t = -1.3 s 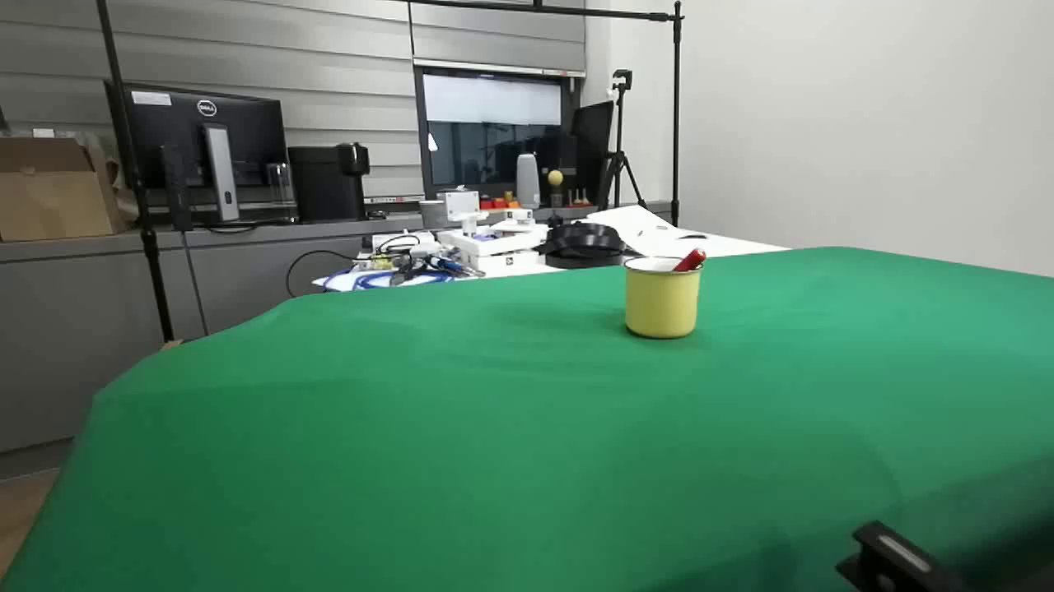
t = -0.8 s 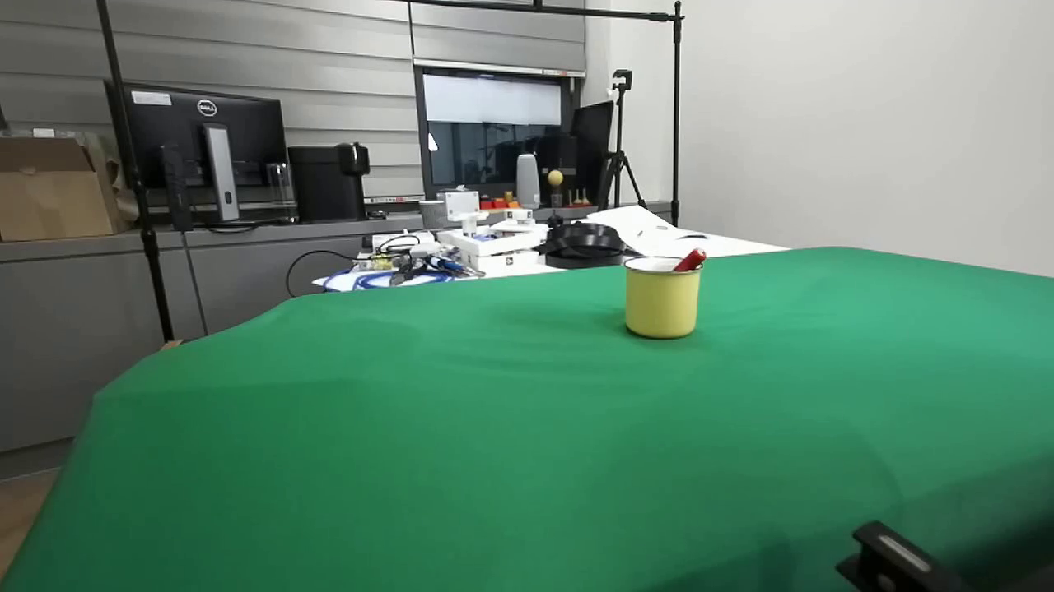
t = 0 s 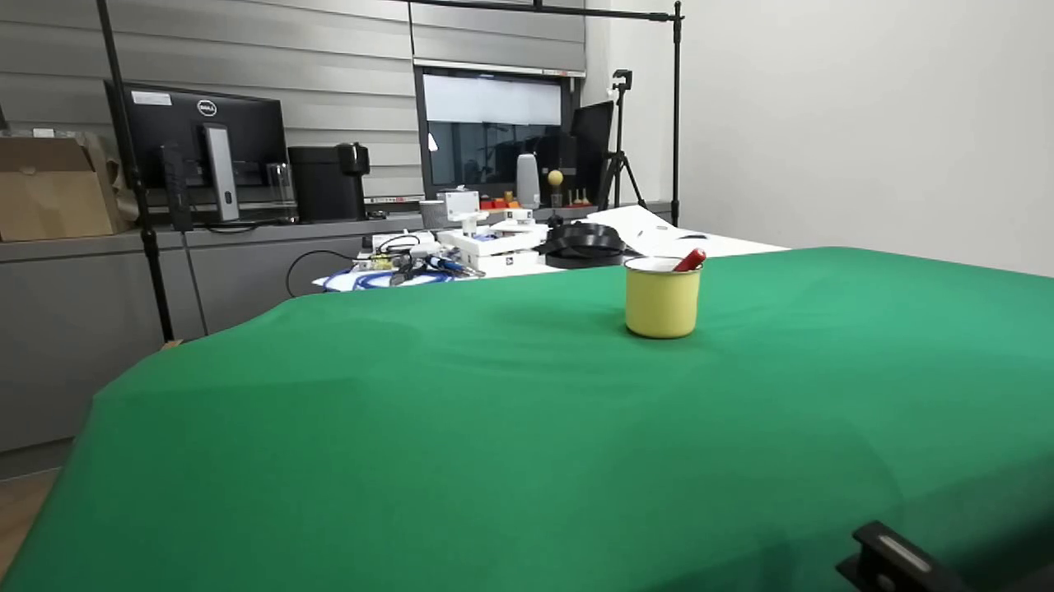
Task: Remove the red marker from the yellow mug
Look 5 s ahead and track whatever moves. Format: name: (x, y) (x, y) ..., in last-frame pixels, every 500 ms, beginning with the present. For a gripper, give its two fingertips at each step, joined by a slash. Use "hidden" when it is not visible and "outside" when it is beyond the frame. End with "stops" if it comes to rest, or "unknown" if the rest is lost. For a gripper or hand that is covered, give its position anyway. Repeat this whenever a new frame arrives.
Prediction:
red marker: (667, 286) (667, 286) (667, 286) (667, 286) (667, 286) (667, 286) (667, 286) (663, 286) (657, 286) (649, 280) (636, 213)
yellow mug: (662, 298) (662, 298) (662, 298) (662, 298) (662, 298) (662, 298) (662, 298) (662, 298) (660, 298) (653, 298) (639, 296)
black robot gripper: outside outside outside (652, 150)/(710, 159) (642, 168)/(703, 179) (632, 202)/(699, 215) (636, 227)/(706, 239) (644, 245)/(700, 253) (652, 256)/(689, 259) (660, 254)/(679, 254) (650, 183)/(671, 184)

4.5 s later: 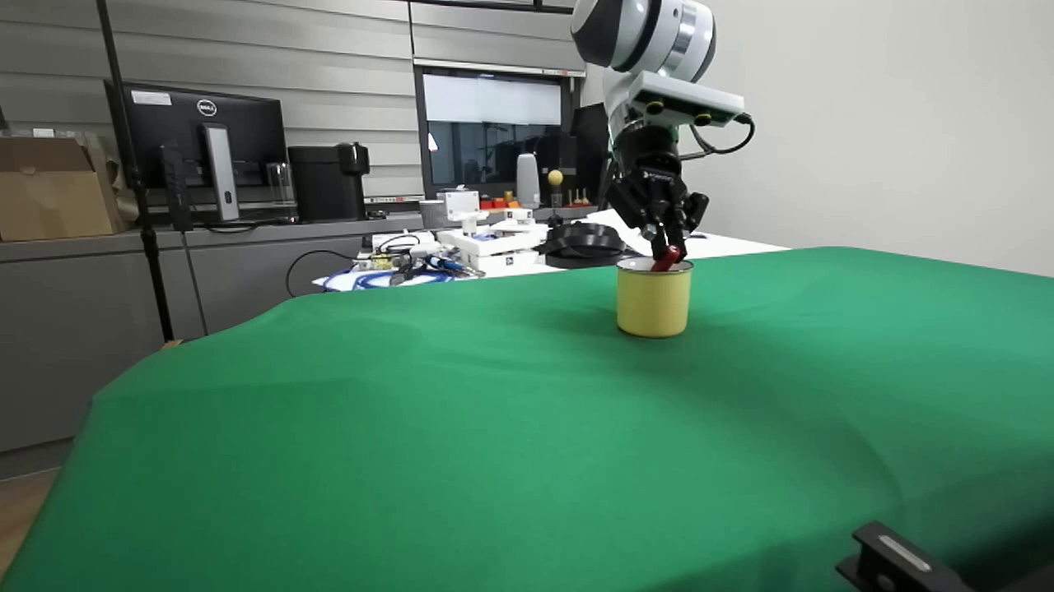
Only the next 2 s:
red marker: (651, 285) (636, 219) (642, 128) (675, 197) (703, 257)
black robot gripper: (660, 258)/(680, 258) (650, 189)/(671, 191) (660, 92)/(680, 92) (686, 182)/(704, 182) (708, 260)/(725, 260)

